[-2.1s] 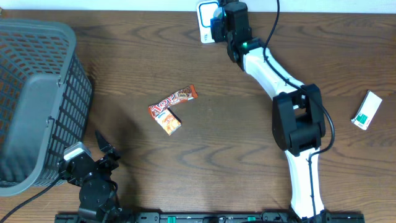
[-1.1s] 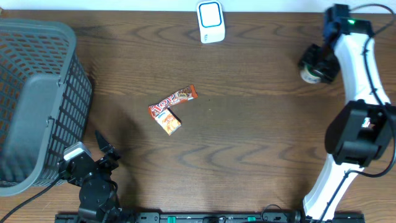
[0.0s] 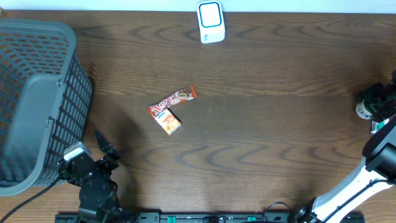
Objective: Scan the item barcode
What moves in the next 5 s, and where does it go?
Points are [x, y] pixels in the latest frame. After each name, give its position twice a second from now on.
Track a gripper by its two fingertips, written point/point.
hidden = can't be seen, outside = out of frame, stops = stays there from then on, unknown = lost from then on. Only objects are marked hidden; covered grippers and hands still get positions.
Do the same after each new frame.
white jar with green lid: [368, 108] [362, 105] [356, 102] stops
small orange packet: [168, 121] [168, 121] [168, 121] [168, 121] [168, 121] [168, 121] [168, 121] [177, 129] [192, 133] stops
robot's right gripper: [362, 101]/[374, 116] [347, 92]/[361, 107] [349, 92]/[369, 112] [359, 73]/[382, 97] [280, 53]/[309, 66] [187, 84]/[218, 85] [159, 109]/[168, 108] [161, 122]/[169, 120] [190, 136]/[203, 129] [165, 133]/[189, 126] [170, 126]/[197, 136]

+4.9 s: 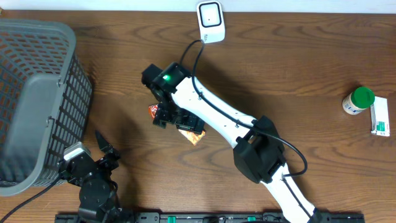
small orange packet: [192, 133] [190, 132] [189, 132] [188, 132] [203, 127] [222, 116] [221, 92] [217, 69] hidden hidden hidden
robot's right gripper: [167, 126]/[196, 134] [176, 125]/[199, 140] [182, 123]/[198, 135] [182, 124]/[198, 133] [196, 122]/[213, 128] [216, 109]/[231, 119] [213, 96]/[226, 104] [209, 46]/[222, 50] [209, 4]/[224, 6] [208, 9]/[222, 10] [223, 22]/[240, 22]

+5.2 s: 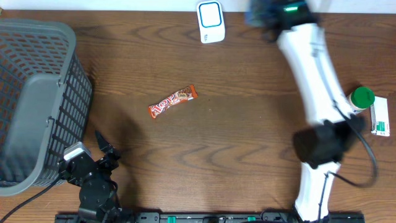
small orange packet: hidden [338, 64] [337, 72] [335, 80] stops
robot's right gripper: [260, 9]/[280, 11] [334, 54]/[352, 62] [334, 75]/[353, 85] [342, 39]/[371, 56] [235, 41]/[265, 46] [176, 91]/[202, 77] [170, 103]/[191, 83] [173, 85]/[199, 86] [181, 90]/[202, 100] [176, 89]/[197, 98] [184, 96]/[184, 96]

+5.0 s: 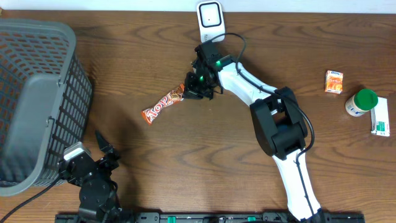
red candy bar: [165, 103] [177, 105] [188, 104] [188, 104] [188, 104] [188, 104] [188, 113] [188, 122] stops
robot's right gripper: [184, 96]/[184, 96] [199, 102]/[199, 102] [224, 87]/[228, 86] [197, 96]/[223, 85] [176, 109]/[195, 91] [170, 116]/[186, 94] [173, 116]/[181, 102] [183, 117]/[183, 117] [186, 106]/[191, 104] [199, 98]/[211, 99] [178, 127]/[194, 122]

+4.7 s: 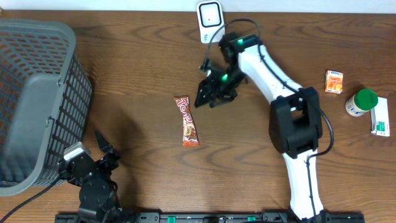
red candy bar: [187, 121] [187, 121] [187, 121] [186, 121] [184, 122] [184, 123] [190, 123] [198, 124] [231, 116] [254, 108] [256, 117]
robot's right gripper: [194, 107]/[207, 107] [181, 129]/[199, 123] [185, 139]/[203, 132] [176, 134]/[195, 129] [179, 135]/[192, 131] [175, 134]/[190, 131] [176, 131]/[191, 133] [190, 133]/[190, 133] [256, 128]/[256, 128] [255, 120]/[260, 121] [224, 121]/[249, 120]

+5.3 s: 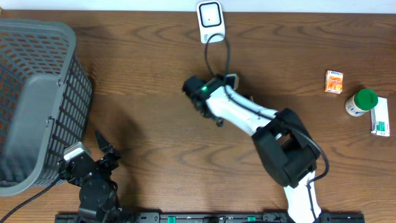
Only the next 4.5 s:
red candy bar: [257, 117] [253, 120] [251, 123] [216, 122] [214, 113] [222, 105] [229, 102] [235, 100] [246, 102] [256, 107]
robot's right gripper: [230, 106]/[252, 105] [237, 101]/[255, 100] [248, 105]/[248, 105] [203, 109]/[204, 109] [195, 103]/[195, 102] [211, 91]/[215, 90] [219, 86]/[230, 84] [231, 80]/[244, 80] [243, 81]/[253, 80] [256, 85]/[257, 85]

